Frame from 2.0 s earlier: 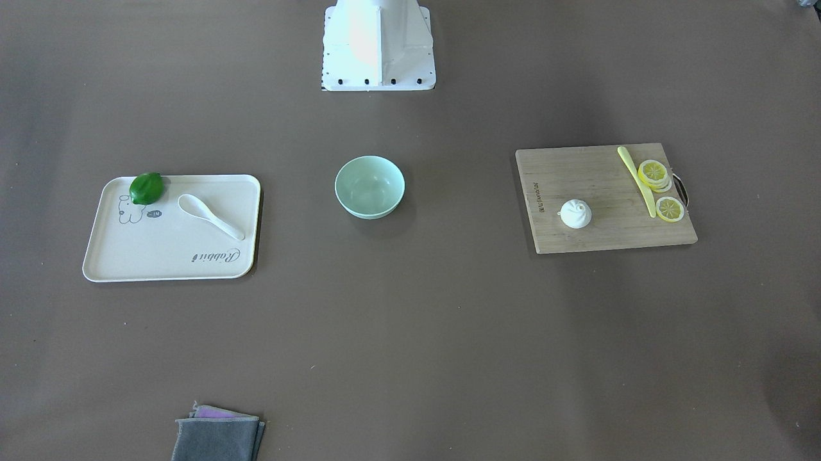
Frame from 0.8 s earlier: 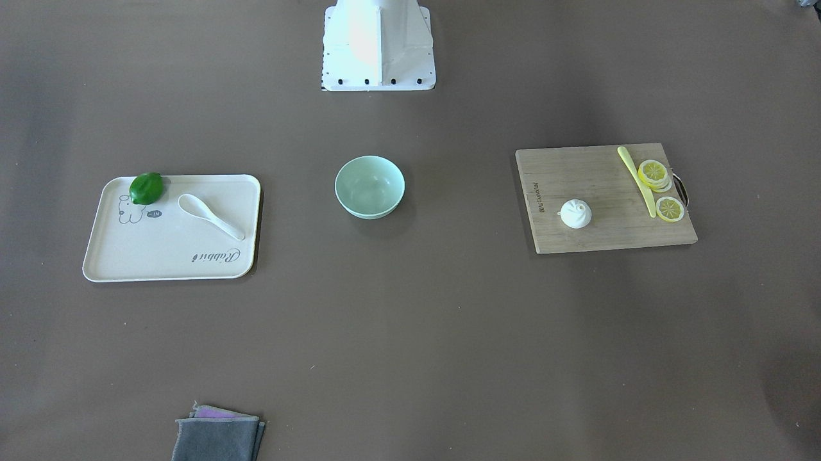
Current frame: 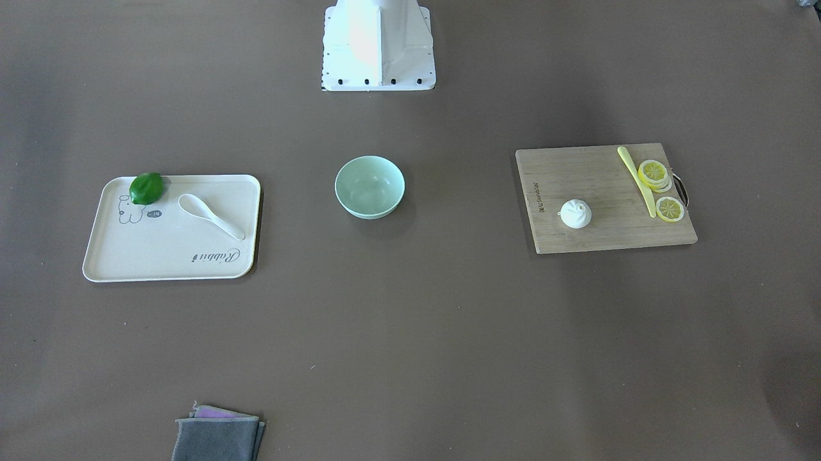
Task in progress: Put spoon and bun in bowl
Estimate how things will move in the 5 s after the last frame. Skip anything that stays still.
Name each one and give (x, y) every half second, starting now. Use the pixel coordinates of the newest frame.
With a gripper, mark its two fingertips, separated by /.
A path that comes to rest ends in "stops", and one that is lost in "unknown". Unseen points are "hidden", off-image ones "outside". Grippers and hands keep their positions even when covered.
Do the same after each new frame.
white ceramic spoon: (210, 215) (210, 215) (210, 215) (210, 215) (210, 215) (210, 215) (210, 215) (210, 215) (210, 215) (227, 208) (257, 196)
robot's left gripper: outside outside outside (806, 206)/(757, 193) (748, 223)/(699, 203) (735, 226)/(688, 204) (735, 226)/(687, 204) (734, 227)/(686, 205) (734, 227)/(686, 205) (733, 227)/(686, 206) (673, 228)/(629, 206)
robot's right gripper: outside outside outside (4, 191)/outside (118, 213)/(66, 241) (214, 214)/(173, 246) (236, 217)/(201, 248) (239, 214)/(207, 242) (231, 224)/(224, 230) (252, 218)/(245, 223) (276, 217)/(267, 221)

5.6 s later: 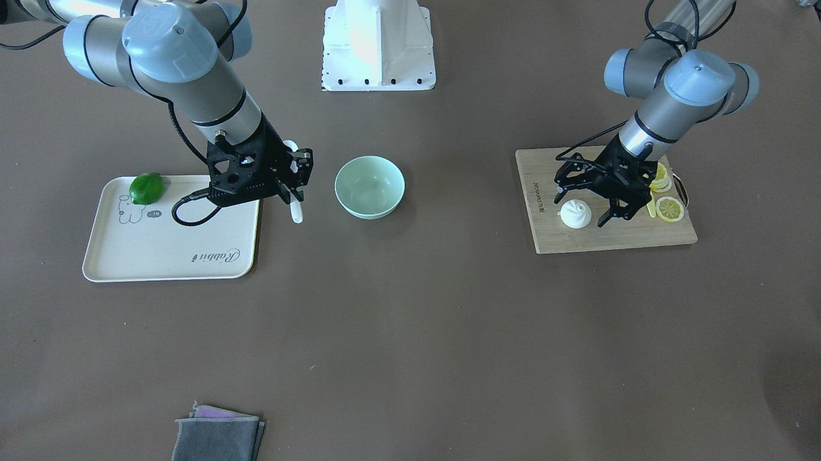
white ceramic spoon: (293, 181) (310, 168) (325, 161) (337, 158) (354, 169) (370, 181) (374, 192) (376, 203) stops
white steamed bun: (576, 214) (576, 214) (574, 207) (571, 196) (568, 201) (565, 205) (524, 201) (475, 194) (434, 190) (393, 185) (359, 182)
robot's left gripper: (598, 224)/(558, 202) (596, 223)/(557, 203) (591, 210)/(563, 194) (580, 190)/(573, 185) (570, 197)/(565, 194) (571, 197)/(567, 196) (565, 197)/(562, 195) (489, 188)/(486, 186) (394, 161)/(390, 160) (377, 171)/(370, 168) (420, 181)/(374, 164)
robot's right gripper: (300, 199)/(291, 201) (324, 182)/(315, 184) (335, 177)/(326, 179) (345, 176)/(336, 177) (365, 195)/(356, 197) (380, 199)/(372, 200) (392, 189)/(360, 195) (348, 207)/(301, 216) (251, 229)/(203, 242) (231, 233)/(183, 244) (194, 244)/(142, 255)

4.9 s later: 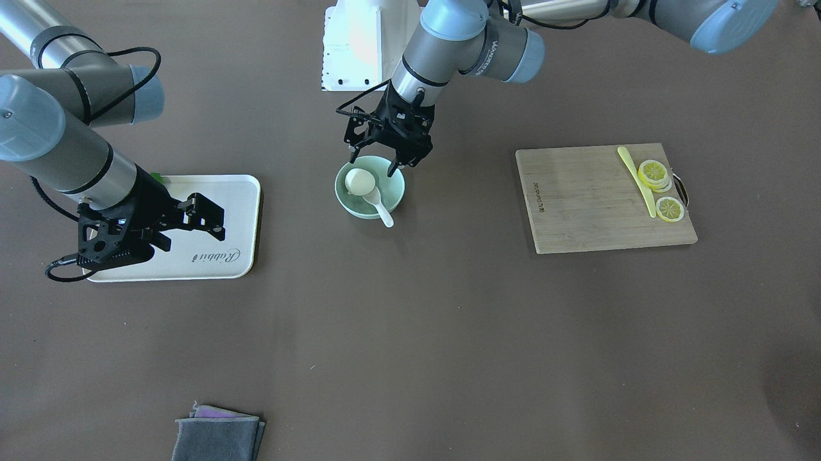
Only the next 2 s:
robot's left gripper: (401, 177)/(361, 163) (596, 218)/(541, 200) outside/(781, 204) outside outside
robot's right gripper: (207, 241)/(156, 251) (99, 245)/(45, 260) outside outside outside

